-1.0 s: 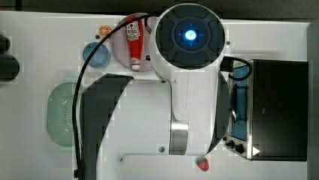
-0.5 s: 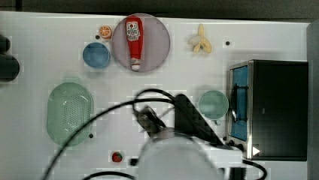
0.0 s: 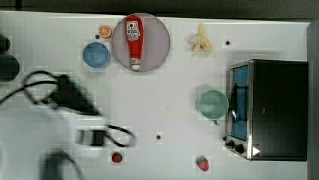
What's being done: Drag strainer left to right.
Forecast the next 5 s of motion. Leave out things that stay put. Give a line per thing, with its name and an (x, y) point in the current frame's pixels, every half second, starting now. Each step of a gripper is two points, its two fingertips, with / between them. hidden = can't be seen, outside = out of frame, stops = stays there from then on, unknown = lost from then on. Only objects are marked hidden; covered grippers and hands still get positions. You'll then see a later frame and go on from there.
green oval strainer: (70, 113) (70, 113) (70, 113) (71, 113) (73, 111) (76, 109) (87, 111) (101, 111) (119, 110) (135, 109) (153, 109)
gripper: (93, 132)/(70, 104) (46, 135)/(35, 109) (61, 125)/(58, 101) (77, 123)/(76, 102) (91, 119)/(92, 99) (90, 115)/(91, 95) (104, 118)/(105, 98) (116, 119)/(117, 99) (135, 116)/(136, 97) (149, 117)/(149, 97) (169, 117)/(169, 97)

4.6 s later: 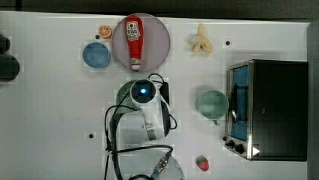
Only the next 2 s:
green oval strainer: (138, 109) (158, 108) (169, 109) stops
gripper: (154, 116)/(153, 96) (173, 116)/(173, 96) (182, 118)/(181, 98) (185, 116)/(182, 95) (187, 121)/(175, 95)

